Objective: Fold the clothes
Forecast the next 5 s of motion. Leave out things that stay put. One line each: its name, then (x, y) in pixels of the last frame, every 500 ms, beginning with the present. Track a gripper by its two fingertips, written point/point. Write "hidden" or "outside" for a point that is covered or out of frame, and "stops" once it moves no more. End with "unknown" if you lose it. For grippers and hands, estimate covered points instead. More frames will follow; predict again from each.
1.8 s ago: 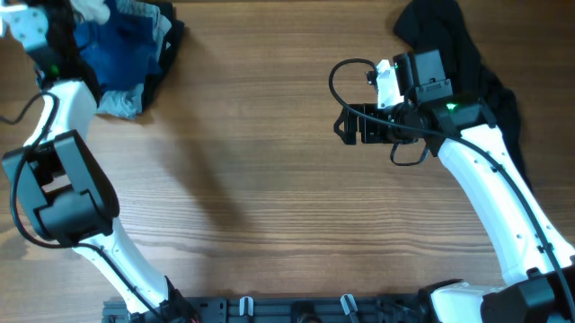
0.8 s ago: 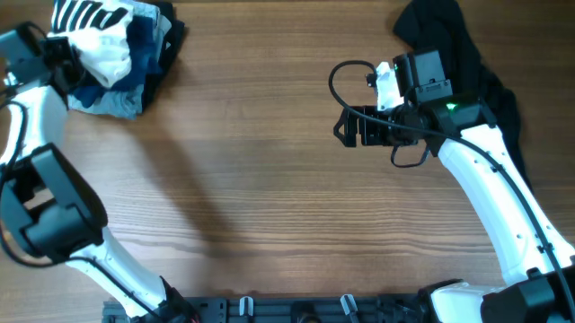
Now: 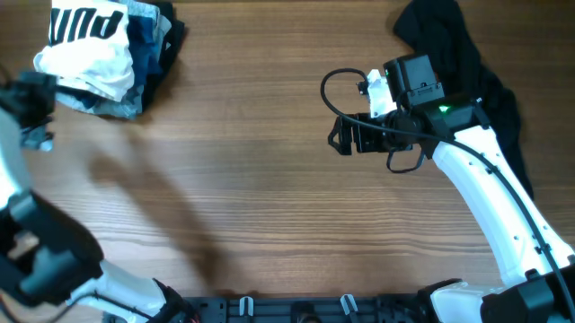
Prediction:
robot's left gripper: (43, 130)/(48, 84) outside/(7, 93) (36, 67)/(76, 41) (73, 19)/(115, 5) (85, 42)/(124, 29) (41, 7)/outside (28, 12)/outside stops
robot's right gripper: (331, 139)/(371, 137) (328, 127)/(368, 125) (326, 121)/(366, 118) (327, 121)/(367, 117) (327, 122)/(367, 118) (336, 96)/(380, 86) (401, 73)/(466, 59) (414, 107)/(479, 92) (409, 92)/(474, 79) (402, 137)/(460, 123) (394, 166)/(445, 152)

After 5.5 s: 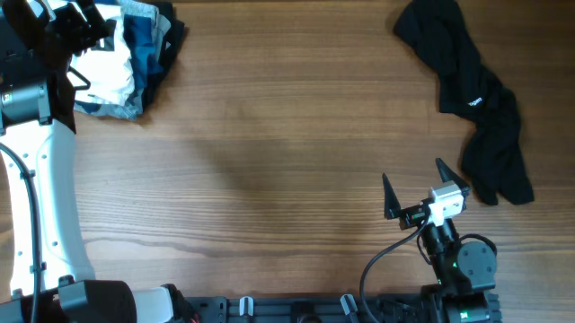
robot's left gripper: (30, 15)/outside (30, 15)/outside (30, 15)/outside (30, 15)/outside (35, 29)/(92, 11) (54, 89)/(118, 74) (127, 154)/(174, 148) (137, 167)/(184, 165) (147, 171)/(196, 175) stops

